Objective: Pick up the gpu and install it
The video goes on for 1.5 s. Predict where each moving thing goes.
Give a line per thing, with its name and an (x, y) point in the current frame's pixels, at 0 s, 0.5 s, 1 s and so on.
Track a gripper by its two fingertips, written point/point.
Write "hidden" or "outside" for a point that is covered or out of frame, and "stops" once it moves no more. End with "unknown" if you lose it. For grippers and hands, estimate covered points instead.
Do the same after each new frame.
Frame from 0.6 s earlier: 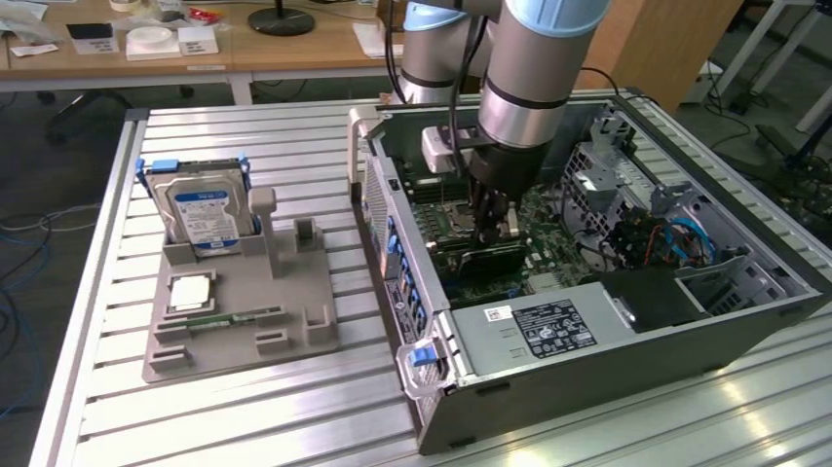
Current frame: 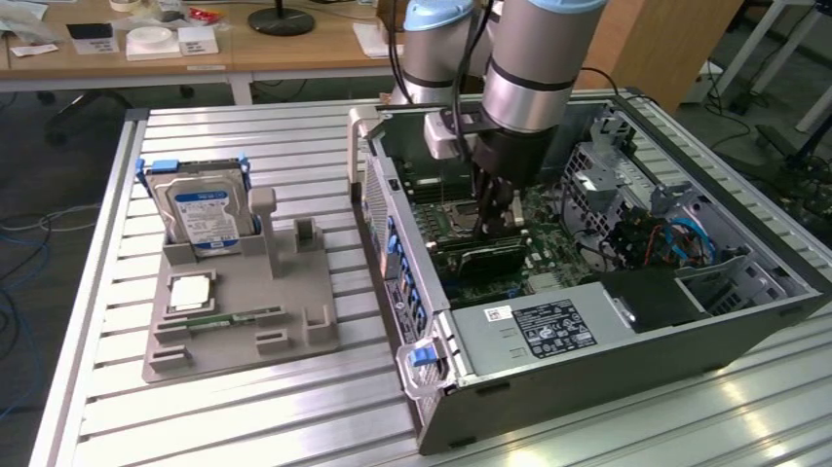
gripper: (417, 238)/(417, 238) (419, 229)/(420, 229) (422, 220)/(422, 221) (423, 217)/(423, 218)

